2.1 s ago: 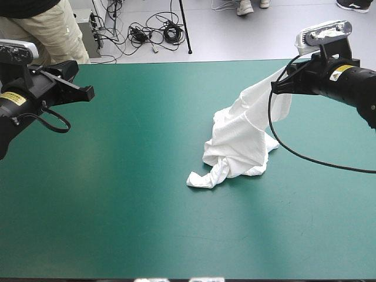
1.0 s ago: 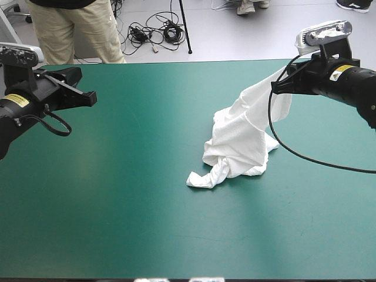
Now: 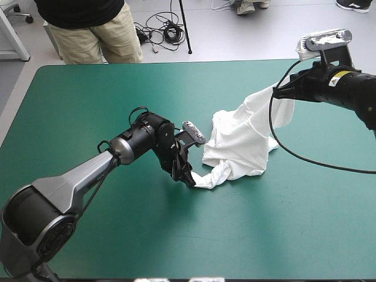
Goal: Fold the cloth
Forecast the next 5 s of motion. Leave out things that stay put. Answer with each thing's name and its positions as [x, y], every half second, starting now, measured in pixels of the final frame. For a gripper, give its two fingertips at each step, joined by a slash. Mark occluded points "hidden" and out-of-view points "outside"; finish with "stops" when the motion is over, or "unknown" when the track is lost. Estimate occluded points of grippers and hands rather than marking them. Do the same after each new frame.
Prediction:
white T-shirt: [245, 136] [245, 136] [245, 136] [239, 133] [202, 120] [194, 101] [202, 90] [205, 116] [205, 174] [206, 188] [204, 190]
left gripper: [186, 170]/[192, 186] [189, 177]/[195, 188] [190, 181]/[194, 186] [164, 138]/[166, 142] [134, 68]/[136, 72] [116, 31]/[118, 36] outside outside [108, 65]/[110, 70] [135, 107]/[137, 110] [142, 117]/[145, 120]
right gripper: [291, 79]/[294, 76] [291, 78]/[294, 75] [291, 78]/[294, 75] [290, 78]/[293, 75] [284, 70]/[286, 66] [300, 29]/[303, 25] [316, 4]/[320, 0] outside [297, 44]/[299, 41] [272, 91]/[276, 89] [259, 113]/[266, 113]

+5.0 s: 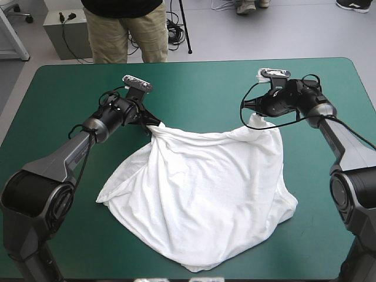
white T-shirt: [204, 190] [204, 190] [204, 190] [204, 190] [204, 190] [204, 190] [207, 186] [223, 177] [249, 169] [260, 161] [261, 160]
left gripper: [143, 118]/[146, 120] [123, 89]/[134, 96] [69, 90]/[77, 103] [79, 118]/[86, 131] [92, 128]/[97, 143] [92, 127]/[98, 142] [92, 127]/[98, 142] [92, 127]/[98, 143] [91, 127]/[96, 142] [89, 126]/[94, 142] [99, 127]/[102, 142]
right gripper: [258, 114]/[265, 114] [264, 104]/[279, 101] [293, 116]/[295, 96] [300, 170]/[301, 150] [292, 202]/[300, 189] [285, 209]/[294, 205] [296, 198]/[300, 197] [326, 167]/[330, 166] [344, 135]/[348, 134] [342, 109]/[346, 108] [323, 123]/[335, 116]

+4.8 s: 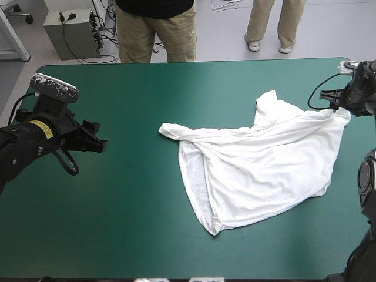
white T-shirt: [261, 160] [261, 160] [261, 160] [261, 160] [261, 160] [261, 160] [261, 160] [261, 160] [261, 160] [259, 149] [241, 118]
left gripper: [89, 126]/[94, 142] [111, 127]/[113, 142] [148, 113]/[144, 126] [162, 122]/[158, 133] [170, 132]/[169, 135] [170, 132]/[169, 135] [170, 132]/[169, 135] [170, 131]/[168, 135] [168, 132]/[166, 135] [157, 114]/[156, 118] [132, 68]/[132, 73]
right gripper: [334, 109]/[352, 111] [309, 140]/[315, 122] [292, 170]/[295, 150] [292, 170]/[295, 150] [291, 172]/[294, 152] [234, 188]/[243, 205] [212, 211]/[222, 226] [207, 227]/[214, 237] [212, 228]/[216, 232] [234, 177]/[236, 177] [258, 89]/[261, 86]

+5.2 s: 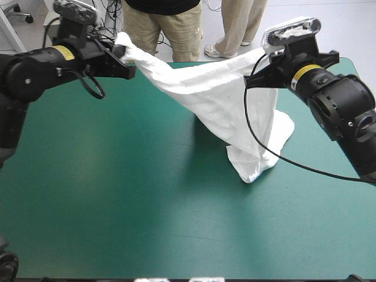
white T-shirt: [231, 103] [167, 65] [193, 79] [198, 58] [198, 51] [199, 72] [199, 104] [199, 128] [199, 149] [200, 167] [200, 167]
left gripper: [122, 48]/[122, 53] outside outside outside outside [126, 52]/[128, 56] [123, 130]/[124, 135] [120, 175]/[119, 183] [117, 207]/[114, 221] [115, 226]/[111, 244] [118, 189]/[122, 202]
right gripper: [264, 56]/[267, 53] [276, 5]/[279, 2] outside outside outside [262, 54]/[264, 51] [266, 132]/[269, 129] [271, 178]/[273, 171] [276, 213]/[277, 200] [280, 238]/[280, 219] [283, 214]/[284, 194]

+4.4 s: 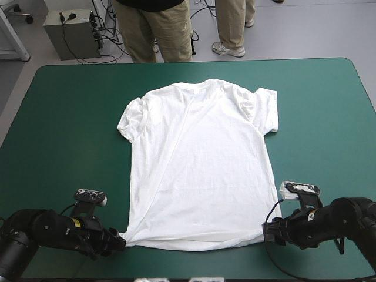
white T-shirt: [200, 167] [200, 167] [200, 167] [200, 167] [200, 167] [200, 167] [200, 167] [201, 165] [204, 161] [203, 136] [200, 107]
left gripper: [114, 233]/[109, 251] [117, 196]/[120, 210] [121, 159]/[131, 168] [126, 151]/[133, 154] [129, 155]/[132, 157] [129, 155]/[132, 156] [129, 155]/[132, 156] [129, 145]/[132, 146] [128, 121]/[131, 123] [116, 86]/[118, 89] [104, 57]/[106, 61]
right gripper: [280, 242]/[280, 223] [282, 219]/[283, 198] [285, 195]/[286, 173] [286, 185]/[288, 163] [275, 161]/[283, 146] [260, 145]/[276, 140] [255, 150]/[269, 149] [260, 145]/[269, 144] [271, 129]/[275, 127] [281, 95]/[284, 93] [290, 67]/[293, 64]

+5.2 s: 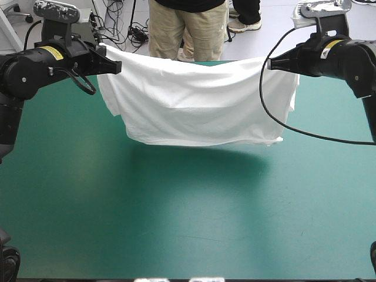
white T-shirt: [200, 99] [201, 89] [202, 79] [199, 122] [196, 157] [196, 172] stops
left gripper: [101, 49]/[103, 53] [113, 49]/[115, 53] [125, 49]/[126, 53] [125, 135]/[128, 138] [120, 201]/[123, 204] [112, 213]/[118, 216] [102, 188]/[115, 191] [89, 183]/[101, 190] [98, 188]/[106, 193] [108, 194]/[111, 196] [125, 190]/[128, 192]
right gripper: [293, 59]/[295, 56] [282, 62]/[284, 59] [270, 65]/[272, 62] [263, 135]/[266, 134] [266, 198]/[270, 196] [273, 208]/[276, 202] [283, 183]/[284, 164] stops

